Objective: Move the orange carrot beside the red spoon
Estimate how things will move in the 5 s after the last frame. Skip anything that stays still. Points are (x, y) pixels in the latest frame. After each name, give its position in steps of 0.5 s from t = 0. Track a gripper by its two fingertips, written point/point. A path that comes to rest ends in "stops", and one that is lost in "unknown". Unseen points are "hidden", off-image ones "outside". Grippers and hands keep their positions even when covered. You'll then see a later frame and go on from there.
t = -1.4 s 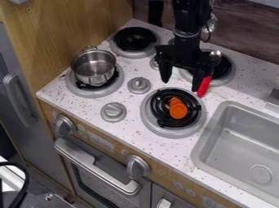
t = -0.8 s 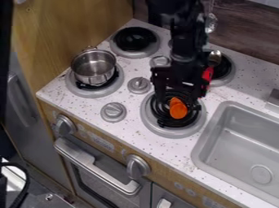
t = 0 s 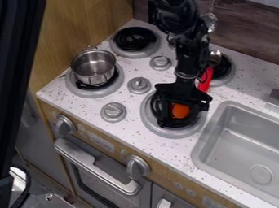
orange carrot: (180, 109) (184, 94) (185, 82) (181, 77) (179, 75) (178, 74) (175, 72) (159, 73) (150, 73) stops
red-handled spoon: (208, 74) (208, 74) (208, 74) (208, 75) (208, 75) (207, 75) (207, 73) (183, 67) (169, 63) stops
black robot gripper: (164, 122)/(193, 125) (167, 96)/(181, 98) (170, 81)/(181, 83) (174, 82)/(196, 87) (178, 79)/(204, 86) (183, 79)/(209, 86) (185, 78)/(210, 84) (176, 77)/(194, 81) (172, 81)/(180, 83) (172, 80)/(178, 81) (171, 63)/(194, 66)

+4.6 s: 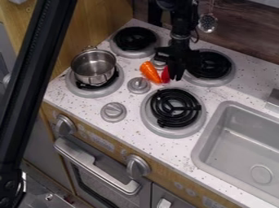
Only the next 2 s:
black robot gripper: (172, 79)/(178, 81) (170, 64)/(193, 68) (163, 72)/(186, 78) (162, 74)/(179, 79) (162, 76)/(175, 79)

